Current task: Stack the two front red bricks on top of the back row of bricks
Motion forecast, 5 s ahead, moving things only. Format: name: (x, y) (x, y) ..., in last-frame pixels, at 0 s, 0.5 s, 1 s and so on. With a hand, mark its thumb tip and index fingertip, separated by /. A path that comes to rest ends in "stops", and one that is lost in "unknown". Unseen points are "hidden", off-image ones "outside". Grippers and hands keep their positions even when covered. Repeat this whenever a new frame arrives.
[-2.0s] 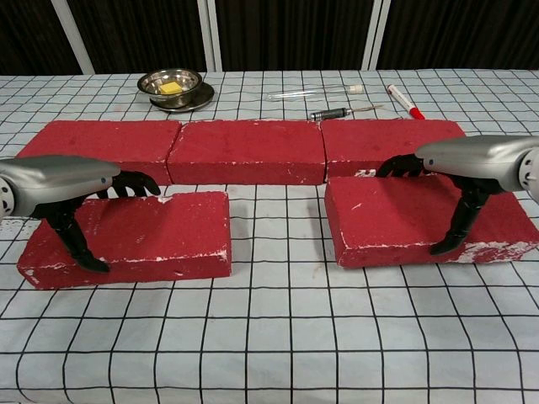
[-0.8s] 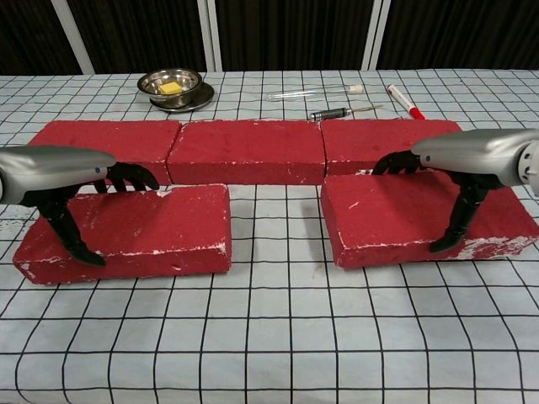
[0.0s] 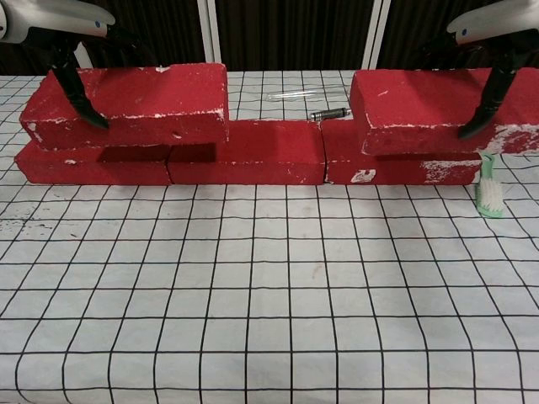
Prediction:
red brick with chipped edges: (128, 105) (157, 99) (166, 112) (161, 115) (163, 120) (167, 121) (168, 121) (168, 123) (168, 125) stops
red brick with large white scuff: (455, 111) (392, 99) (357, 116) (339, 122) (330, 122) stops
left robot hand: (107, 127)/(158, 66) (138, 115)/(185, 66) (146, 127)/(195, 80) (139, 130)/(186, 83) (143, 132)/(189, 88) (148, 134)/(193, 90) (149, 134)/(194, 90) (150, 135)/(194, 92) (148, 137)/(193, 93) (143, 136)/(190, 88) (143, 136)/(190, 88)
right robot hand: (460, 136)/(408, 71) (389, 117)/(361, 64) (352, 133)/(317, 84) (334, 139)/(301, 90) (325, 139)/(293, 90) (325, 140)/(294, 92) stops

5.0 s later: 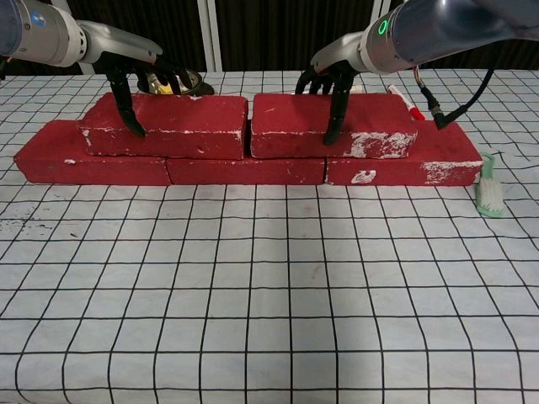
left robot hand: (143, 136)/(190, 88) (145, 135)/(192, 86) (143, 133)/(189, 83) (141, 132)/(188, 82) (140, 133)/(187, 82) (138, 132)/(184, 81) (135, 135)/(180, 84) (132, 138)/(179, 86) (130, 135)/(177, 83) (117, 125)/(165, 68) (69, 125)/(118, 63)
right robot hand: (326, 144)/(296, 95) (325, 144)/(296, 96) (325, 146)/(295, 95) (323, 145)/(294, 92) (322, 144)/(293, 90) (322, 145)/(293, 91) (323, 143)/(292, 88) (326, 140)/(295, 84) (328, 138)/(297, 82) (333, 135)/(301, 78) (351, 126)/(323, 68)

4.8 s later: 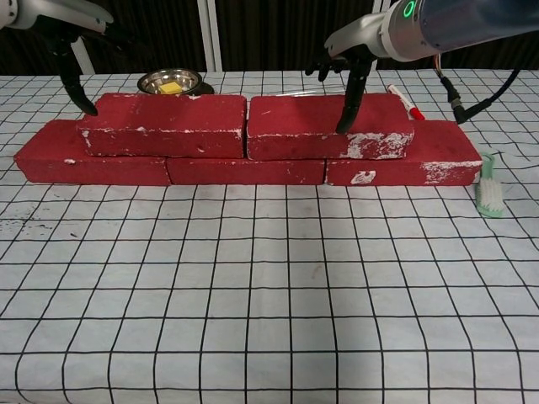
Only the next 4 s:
left robot hand: (96, 114)/(148, 52) (27, 141)/(72, 79) (11, 164)/(63, 105) (28, 173)/(85, 113) (38, 173)/(93, 112) (32, 167)/(89, 109) (17, 140)/(68, 83) (0, 105)/(40, 46) outside
right robot hand: (339, 132)/(307, 74) (370, 116)/(349, 59) (389, 110)/(365, 49) (395, 112)/(367, 48) (396, 114)/(369, 50) (397, 114)/(370, 50) (422, 98)/(401, 34) (460, 76)/(446, 10) outside

